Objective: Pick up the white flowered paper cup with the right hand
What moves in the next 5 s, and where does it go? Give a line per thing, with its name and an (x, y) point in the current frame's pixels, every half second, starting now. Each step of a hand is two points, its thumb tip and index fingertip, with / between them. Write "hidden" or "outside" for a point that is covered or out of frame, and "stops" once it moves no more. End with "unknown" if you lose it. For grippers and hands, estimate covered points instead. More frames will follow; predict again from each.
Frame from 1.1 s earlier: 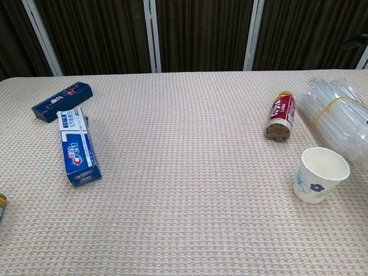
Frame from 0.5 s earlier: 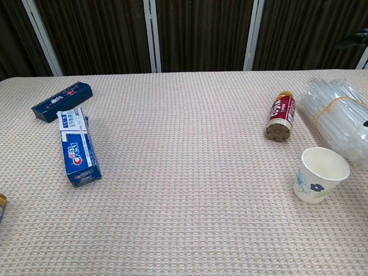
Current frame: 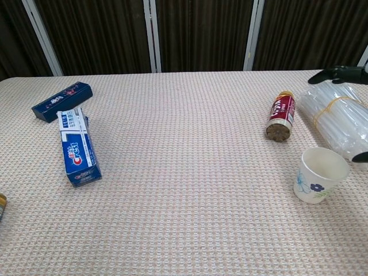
white flowered paper cup: (320, 175) (320, 175) (320, 175) (310, 173) (280, 171) (257, 174) (267, 174) (276, 172) (276, 172) (277, 172) (257, 159)
right robot hand: (352, 160)/(309, 82) (333, 187)/(292, 124) (328, 196)/(294, 146) (318, 188)/(297, 151) (285, 183)/(271, 148) (262, 187)/(253, 152) (275, 190)/(265, 150) (282, 189)/(268, 145) (273, 192)/(260, 155) (267, 192)/(259, 164) (245, 175)/(243, 147)

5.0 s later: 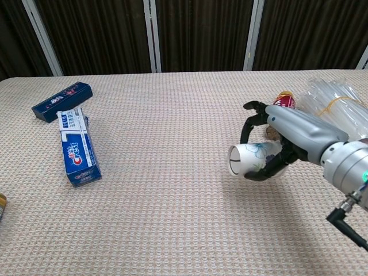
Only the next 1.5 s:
white flowered paper cup: (257, 159) (241, 134) (248, 156) (257, 163)
right robot hand: (245, 175)/(243, 147) (225, 137)/(236, 112) (233, 159)/(244, 133) (247, 166)/(255, 138)

